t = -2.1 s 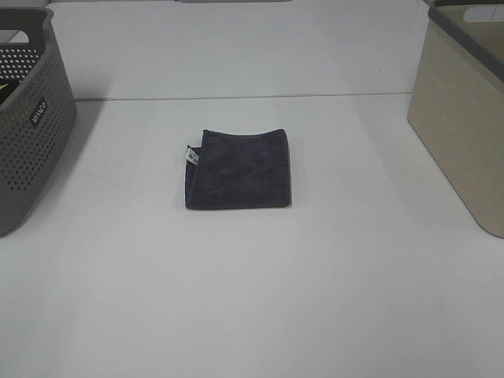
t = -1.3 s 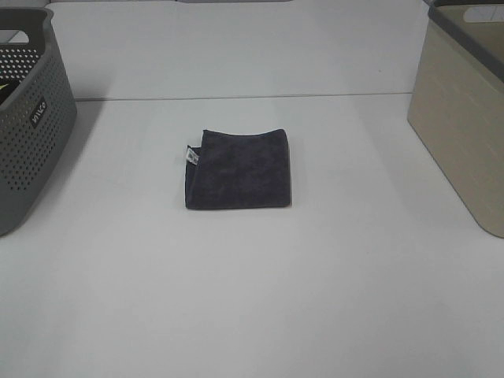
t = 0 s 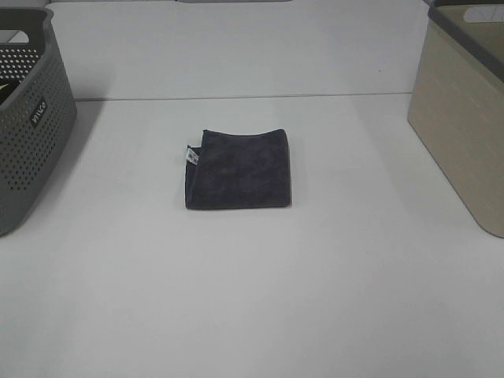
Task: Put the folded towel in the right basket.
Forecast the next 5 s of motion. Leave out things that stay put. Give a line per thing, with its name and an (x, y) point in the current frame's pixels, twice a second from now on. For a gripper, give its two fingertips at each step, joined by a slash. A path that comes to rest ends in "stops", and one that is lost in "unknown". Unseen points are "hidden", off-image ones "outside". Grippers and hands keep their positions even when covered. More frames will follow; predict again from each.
dark folded towel: (239, 170) (239, 170) (239, 170) (239, 170) (239, 170) (239, 170) (239, 170) (239, 170) (238, 170) (234, 170) (246, 154)
black robot gripper: outside outside outside outside outside outside (343, 63)/(384, 71) (310, 111)/(345, 124) (279, 154)/(306, 170) (262, 161)/(281, 168) (266, 151)/(272, 152)

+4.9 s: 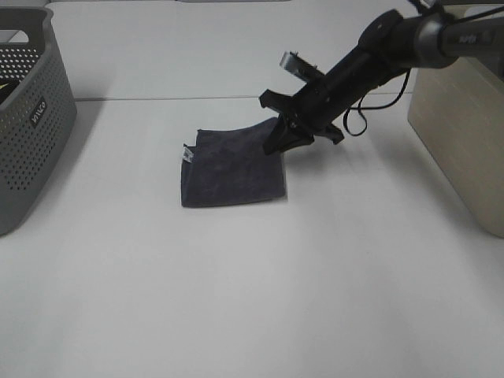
dark folded towel: (235, 165) (322, 82) (417, 8) hidden hidden hidden hidden hidden hidden hidden hidden

